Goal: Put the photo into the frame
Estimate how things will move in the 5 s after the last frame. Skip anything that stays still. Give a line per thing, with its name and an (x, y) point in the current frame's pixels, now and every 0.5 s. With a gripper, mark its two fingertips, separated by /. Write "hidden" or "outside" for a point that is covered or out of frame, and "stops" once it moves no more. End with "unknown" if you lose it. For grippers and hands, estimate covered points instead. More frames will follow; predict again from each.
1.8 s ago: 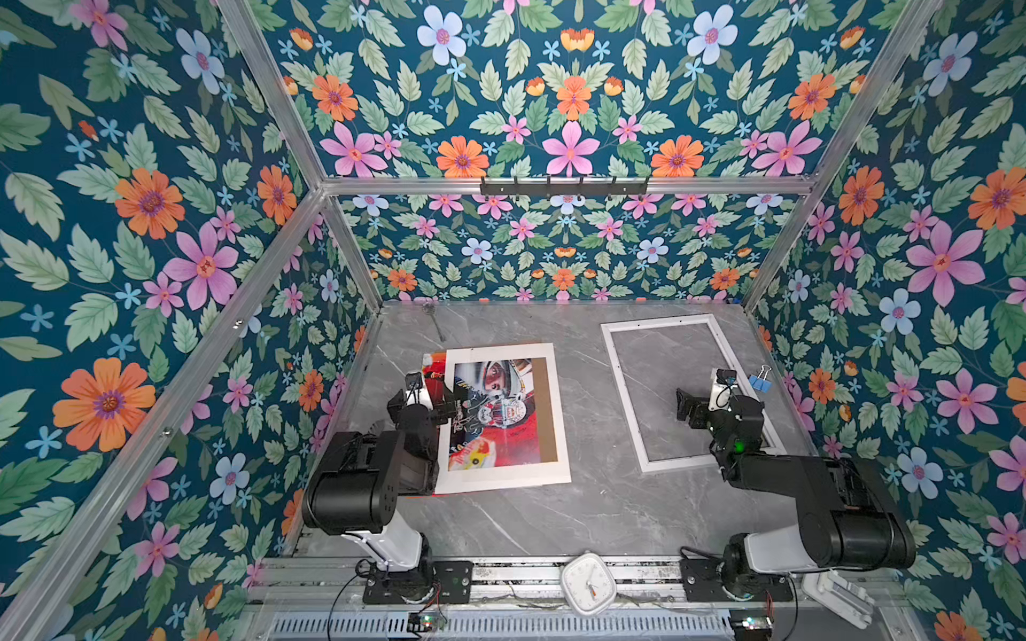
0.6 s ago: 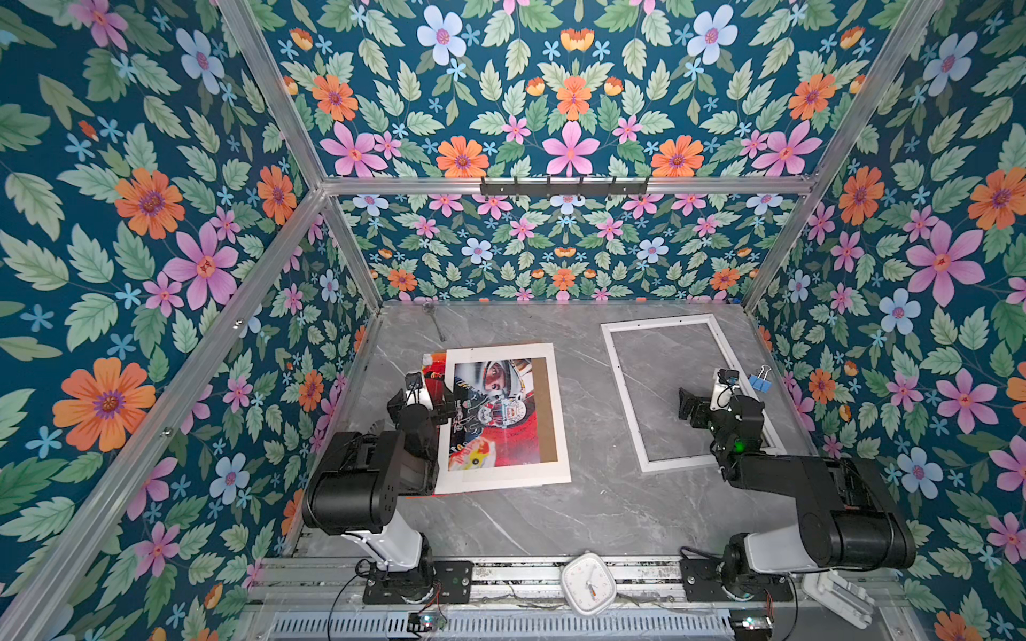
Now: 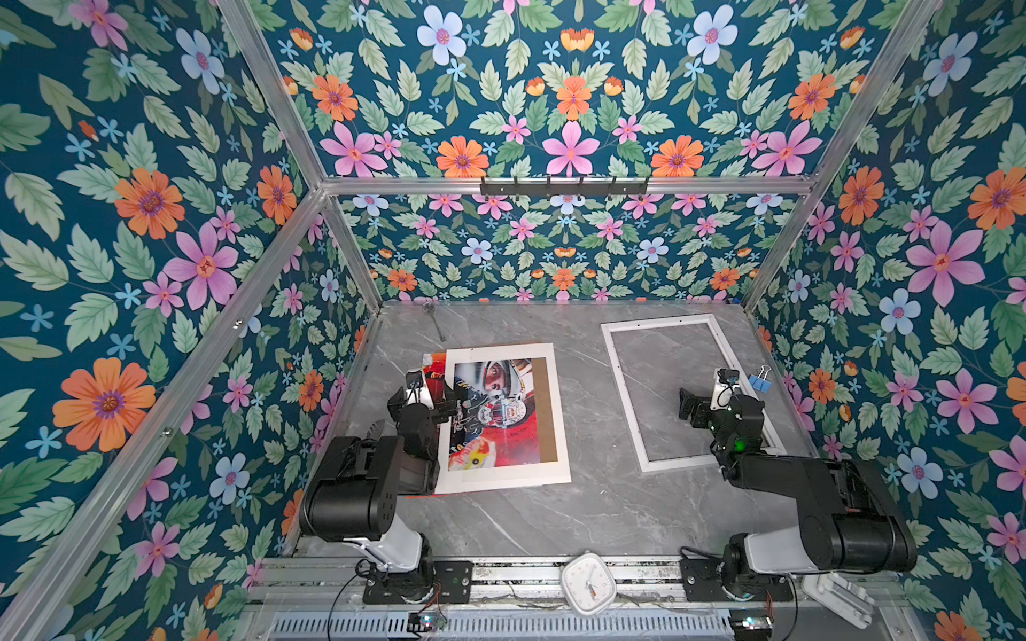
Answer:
robot's left gripper: (400, 389)/(439, 382) (399, 371)/(438, 361) (429, 381)/(467, 372) (457, 427)/(492, 416) (470, 457)/(504, 443) (471, 463)/(504, 449) (470, 464)/(504, 450) (470, 463)/(504, 450) (470, 461)/(504, 449) (463, 464)/(500, 452) (461, 451)/(499, 439)
robot's right gripper: (682, 391)/(720, 394) (690, 367)/(729, 375) (656, 388)/(689, 401) (622, 424)/(648, 437) (596, 441)/(622, 453) (590, 449)/(616, 463) (580, 453)/(604, 466) (575, 451)/(596, 464) (574, 448)/(594, 463) (571, 447)/(589, 463) (578, 440)/(603, 452)

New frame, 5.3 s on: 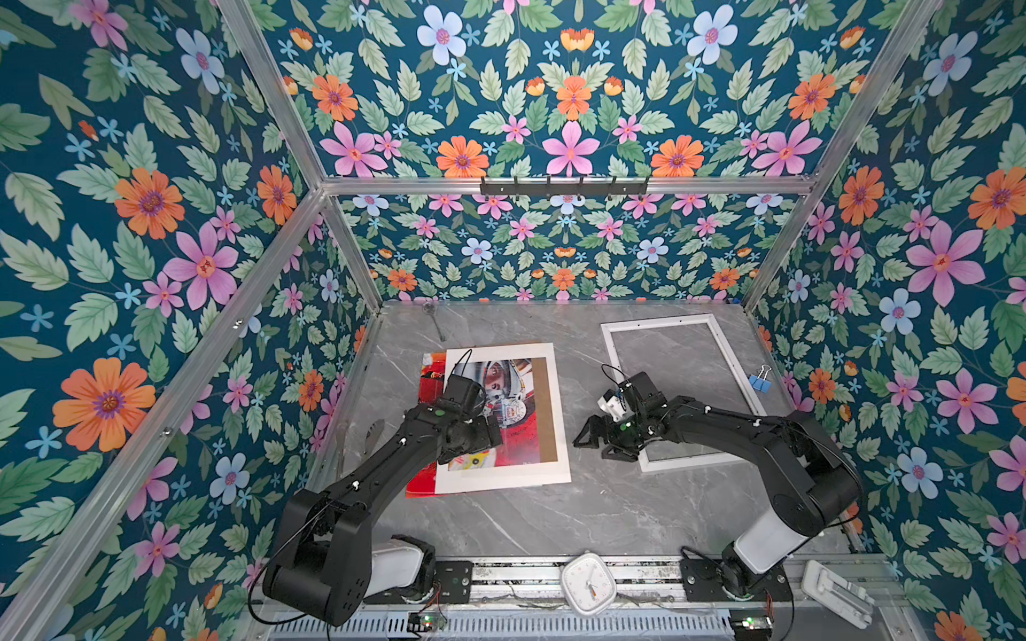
clear plastic sheet: (503, 413) (503, 413) (503, 413) (503, 413) (503, 413) (503, 412) (503, 412) (506, 406) (513, 398) (517, 393) (515, 389)
robot's left gripper: (459, 450)/(497, 438) (457, 456)/(494, 443) (468, 446)/(503, 433) (470, 448)/(505, 435) (469, 445)/(504, 433) (470, 445)/(504, 432) (471, 443)/(505, 431) (475, 437)/(509, 424) (480, 415)/(514, 403) (480, 424)/(505, 405) (482, 453)/(502, 428)
robot's right gripper: (575, 444)/(601, 455) (557, 447)/(583, 456) (559, 452)/(584, 461) (561, 457)/(583, 469) (559, 450)/(577, 466) (560, 443)/(573, 459) (563, 444)/(566, 448) (568, 436)/(569, 436) (577, 405)/(578, 405) (580, 393)/(581, 393) (574, 381)/(574, 381)

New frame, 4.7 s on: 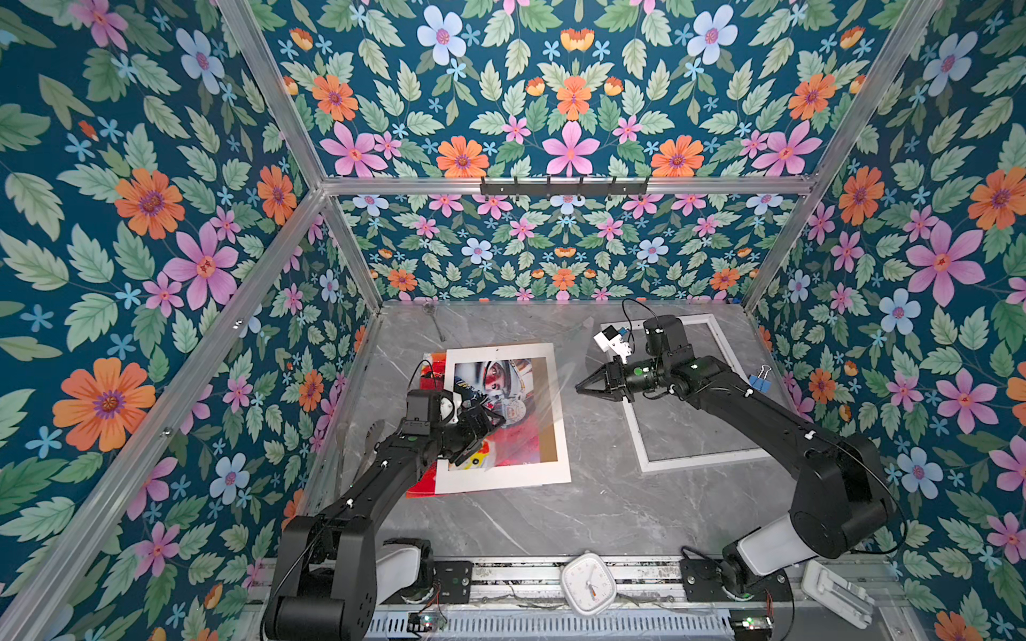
clear plastic sheet: (516, 391) (515, 388) (516, 388) (521, 391) (529, 397) (537, 402) (540, 401) (548, 396) (566, 386) (605, 378) (640, 377)
robot's left gripper: (481, 442)/(503, 419) (485, 459)/(501, 432) (493, 441)/(501, 414) (494, 425)/(501, 404) (495, 437)/(505, 419) (501, 439)/(510, 425) (506, 437)/(510, 433) (519, 420)/(519, 420) (525, 402)/(525, 402) (563, 390)/(563, 390) (609, 392)/(609, 392)
robot's right gripper: (577, 388)/(577, 388) (571, 377)/(572, 378) (572, 381)/(572, 381) (577, 397)/(577, 397) (582, 414)/(582, 415) (589, 433)/(590, 434) (593, 432)/(594, 432) (601, 425)/(602, 425) (619, 420)/(620, 420) (660, 409)/(661, 410) (694, 410)/(695, 412)

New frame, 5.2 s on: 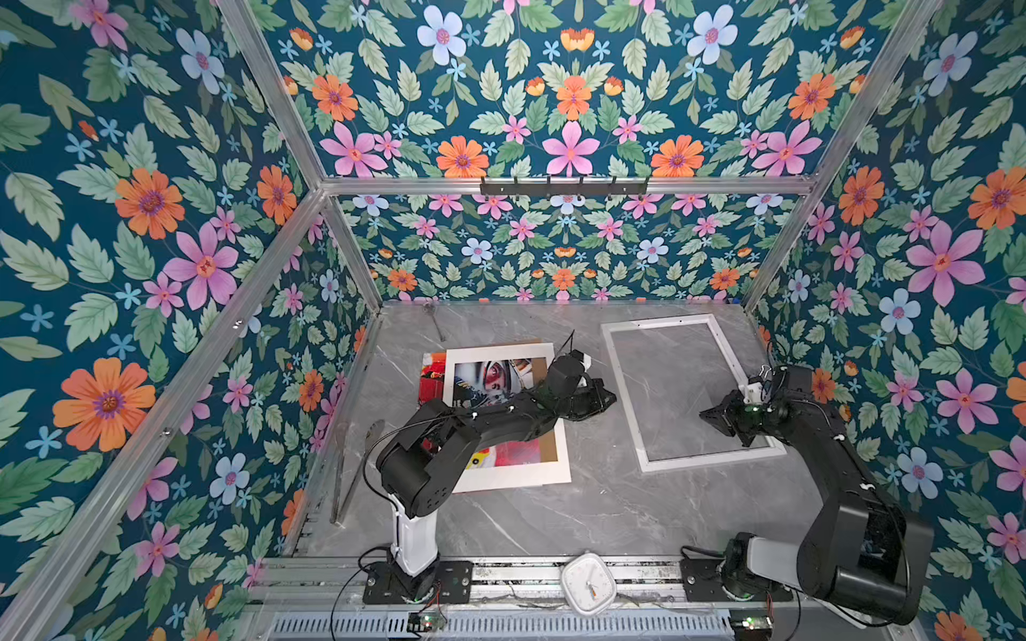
clear plastic sheet: (649, 378) (656, 380) (677, 377) (684, 371) (688, 366) (688, 369) (691, 375) stops
robot's left gripper: (614, 396)/(614, 396) (619, 400)/(619, 400) (645, 399)/(645, 399) (653, 392)/(653, 392) (655, 387)/(655, 387) (658, 392)/(658, 392) (658, 398)/(658, 398) (659, 401)/(659, 401) stops
robot's right gripper: (700, 414)/(701, 415) (707, 411)/(708, 412) (730, 402)/(731, 404) (735, 393)/(737, 394) (741, 385)/(742, 387) (741, 387)/(742, 388) (745, 393)/(746, 394) stops

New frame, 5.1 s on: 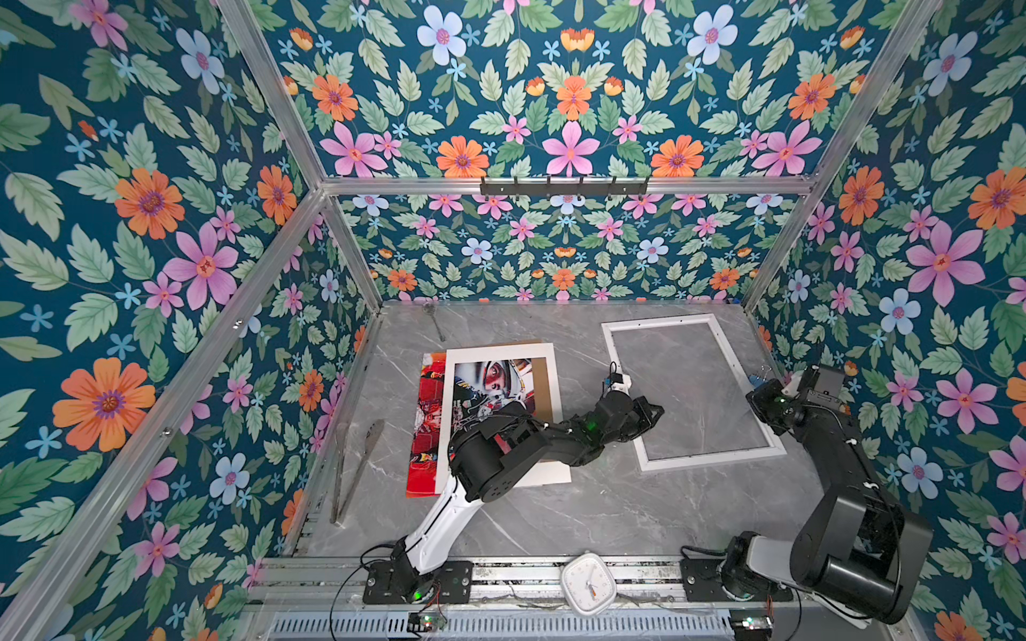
robot's left gripper: (661, 408)/(661, 408) (660, 409)/(660, 409) (659, 411)/(659, 411) (659, 411)/(659, 411) (659, 413)/(659, 413) (658, 412)/(658, 412) (660, 411)/(660, 411) (654, 416)/(663, 410) (649, 420)/(666, 412) (639, 426)/(660, 420) (619, 421)/(638, 417)
robot's right gripper: (749, 396)/(750, 398) (744, 403)/(750, 412) (744, 398)/(760, 420) (749, 396)/(774, 427) (755, 398)/(783, 433) (752, 397)/(780, 432) (748, 396)/(775, 430) (746, 395)/(772, 429) (745, 396)/(771, 429) (742, 397)/(766, 431) (738, 394)/(762, 427)

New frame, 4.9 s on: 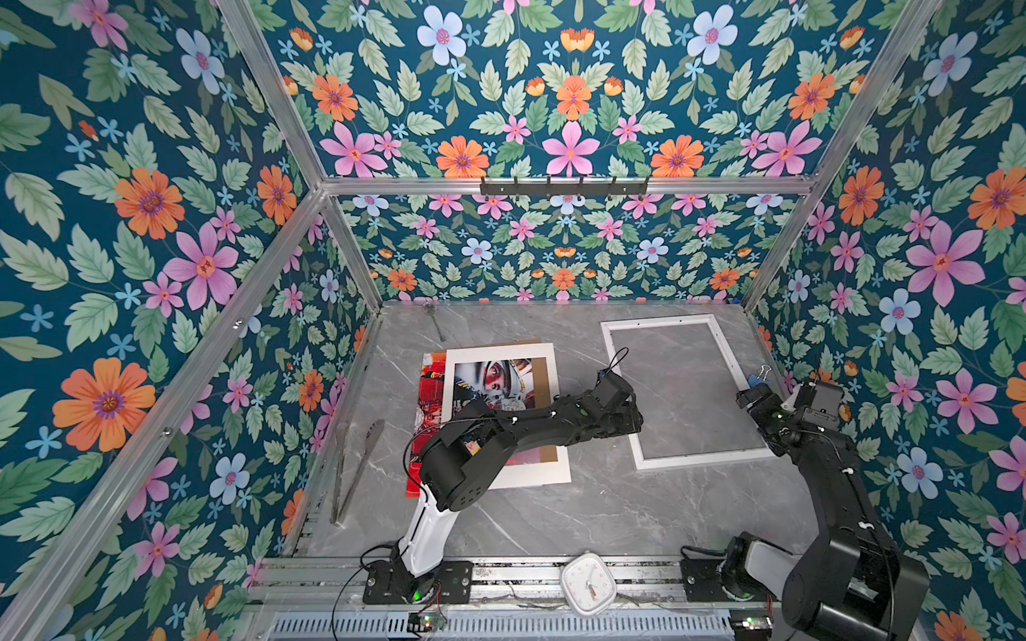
clear plastic sheet: (683, 389) (683, 389) (683, 389) (681, 389) (669, 393) (656, 397) (643, 401) stops
white picture frame: (683, 389) (683, 389) (683, 389) (681, 389) (669, 393) (656, 397) (643, 401) stops
robot's left gripper: (620, 422)/(641, 418) (613, 405)/(626, 404) (614, 405)/(627, 404) (615, 404)/(625, 404) (591, 403)/(598, 403) (575, 412)/(581, 411) (563, 411)/(585, 408) (526, 405)/(551, 400) (481, 430)/(506, 421) (472, 447)/(497, 437) (476, 455)/(501, 444)
robot's right gripper: (739, 394)/(763, 427) (736, 390)/(760, 423) (731, 390)/(754, 422) (723, 390)/(746, 421) (719, 388)/(743, 419) (710, 383)/(734, 413) (690, 383)/(714, 409) (616, 395)/(644, 407) (562, 419)/(591, 425) (536, 437)/(569, 443) (540, 441)/(575, 448)

